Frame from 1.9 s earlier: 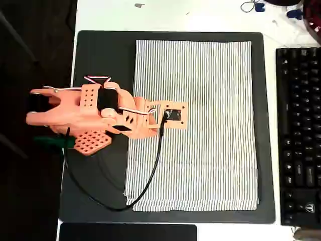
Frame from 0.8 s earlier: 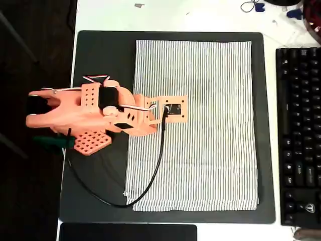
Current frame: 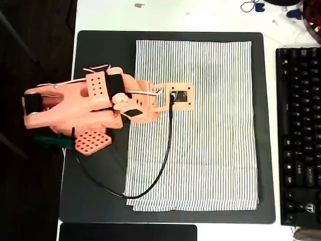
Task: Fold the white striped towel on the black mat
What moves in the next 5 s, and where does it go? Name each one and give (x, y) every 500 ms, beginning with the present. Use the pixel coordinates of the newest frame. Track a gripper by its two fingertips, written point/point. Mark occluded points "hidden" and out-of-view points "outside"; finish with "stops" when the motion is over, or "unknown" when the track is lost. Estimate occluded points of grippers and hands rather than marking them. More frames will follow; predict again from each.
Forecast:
white striped towel: (193, 126) (193, 126) (193, 126) (193, 126) (193, 126) (193, 126) (193, 126) (193, 128) (195, 132) (195, 155) (193, 163)
orange robot gripper: (161, 107)/(161, 111) (167, 94)/(167, 98) (176, 74)/(176, 79) (187, 49)/(187, 60) (192, 39)/(192, 53) (193, 37)/(193, 51) (194, 40)/(194, 50) (195, 47)/(195, 51) (202, 55)/(202, 59) (202, 105)/(201, 109) (195, 144)/(192, 149)

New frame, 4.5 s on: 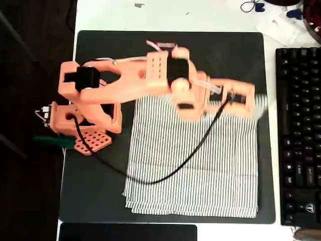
white striped towel: (195, 155) (193, 163) (192, 172) (191, 177) (191, 177) (191, 177) (193, 177) (177, 174) (192, 177) (213, 184) (217, 186)
orange robot gripper: (202, 105)/(201, 109) (195, 144)/(192, 149) (189, 183)/(183, 189) (181, 198)/(172, 206) (150, 181)/(136, 185) (144, 175)/(124, 176) (144, 173)/(138, 173) (137, 175)/(133, 176) (182, 180)/(178, 181) (222, 185)/(218, 186) (230, 171)/(226, 177)

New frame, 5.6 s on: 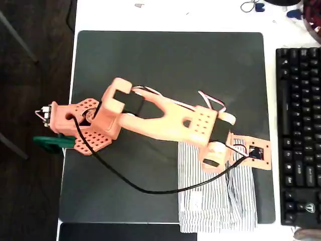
white striped towel: (217, 186) (227, 168) (236, 151) (243, 136) (239, 134) (236, 131) (236, 130) (236, 130) (236, 129) (236, 128) (236, 126)
orange robot gripper: (232, 148)/(229, 162) (239, 129)/(237, 139) (247, 110)/(246, 117) (250, 95)/(250, 100) (236, 95)/(236, 100) (221, 95)/(221, 100) (236, 91)/(235, 102) (240, 82)/(238, 95) (232, 89)/(232, 97) (214, 99)/(214, 106) (196, 109)/(196, 115)

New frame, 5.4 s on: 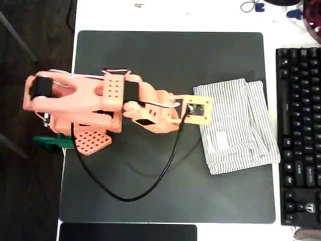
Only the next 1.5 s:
orange robot gripper: (182, 117)/(182, 122) (168, 116)/(168, 120) (163, 119)/(163, 124) (161, 119)/(161, 124)

